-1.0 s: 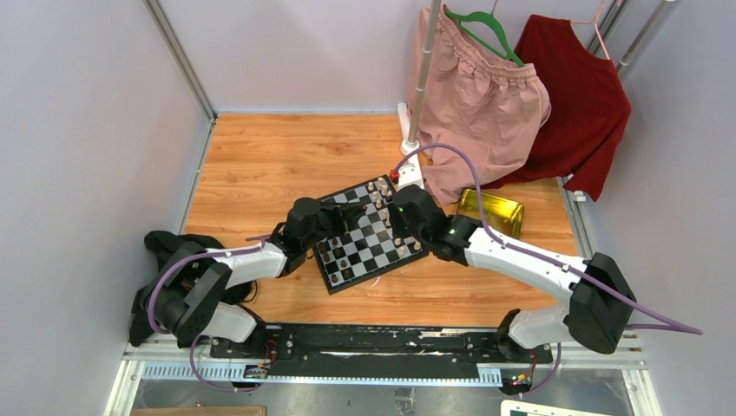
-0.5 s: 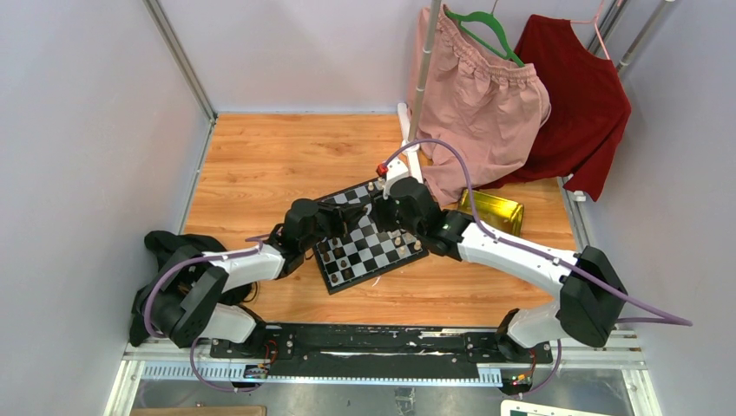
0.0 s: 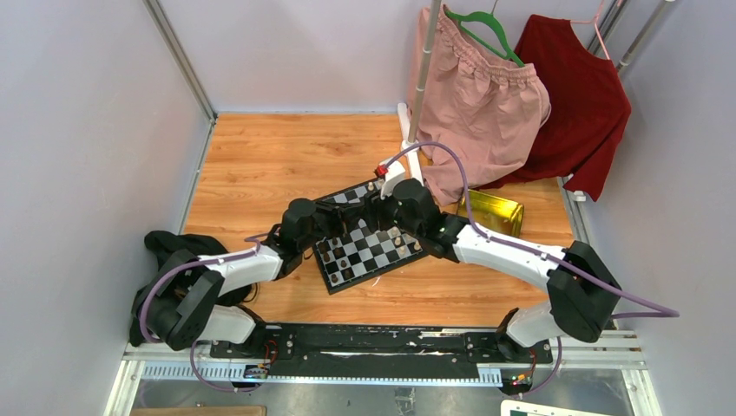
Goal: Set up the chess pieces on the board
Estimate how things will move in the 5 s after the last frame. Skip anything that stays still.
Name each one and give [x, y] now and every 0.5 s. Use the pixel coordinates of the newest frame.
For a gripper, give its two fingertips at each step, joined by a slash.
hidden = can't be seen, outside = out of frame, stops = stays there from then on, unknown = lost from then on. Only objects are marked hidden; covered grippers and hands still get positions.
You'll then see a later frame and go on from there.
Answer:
robot's left gripper: [365, 209]/[364, 203] [364, 208]/[363, 202] [363, 207]/[362, 202] [363, 207]/[362, 202] [362, 210]/[361, 198] [352, 209]/[352, 197] [342, 223]/[344, 212] [296, 209]/[301, 201] [272, 223]/[281, 216] [266, 227]/[275, 219] [262, 230]/[272, 223]
robot's right gripper: [360, 212]/[375, 204] [358, 210]/[369, 203] [358, 209]/[361, 207] [358, 209]/[361, 207] [357, 209]/[360, 207] [359, 209]/[363, 207] [358, 207]/[362, 205] [339, 233]/[342, 230] [331, 258]/[334, 254] [331, 266]/[334, 262] [330, 268]/[333, 264]

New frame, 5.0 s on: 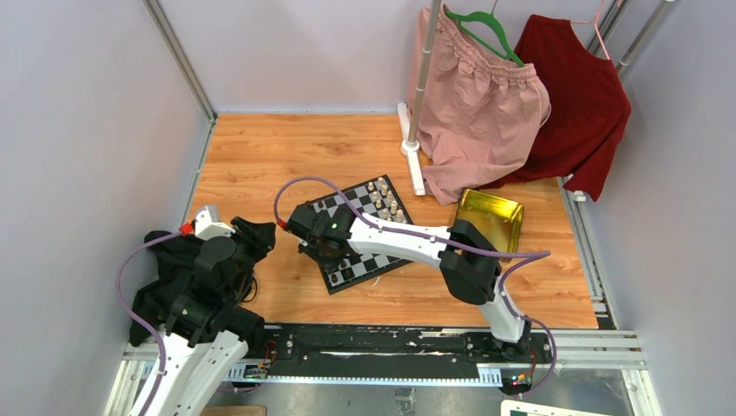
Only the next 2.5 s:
robot's left gripper: [262, 230]/[272, 223] [261, 231]/[271, 224] [261, 231]/[271, 224] [261, 231]/[271, 224] [241, 227]/[263, 215] [238, 224]/[270, 208]
robot's right gripper: [330, 268]/[333, 264] [332, 269]/[335, 265] [332, 268]/[335, 265] [330, 270]/[336, 262] [361, 215]/[374, 204] [451, 189]/[488, 185]

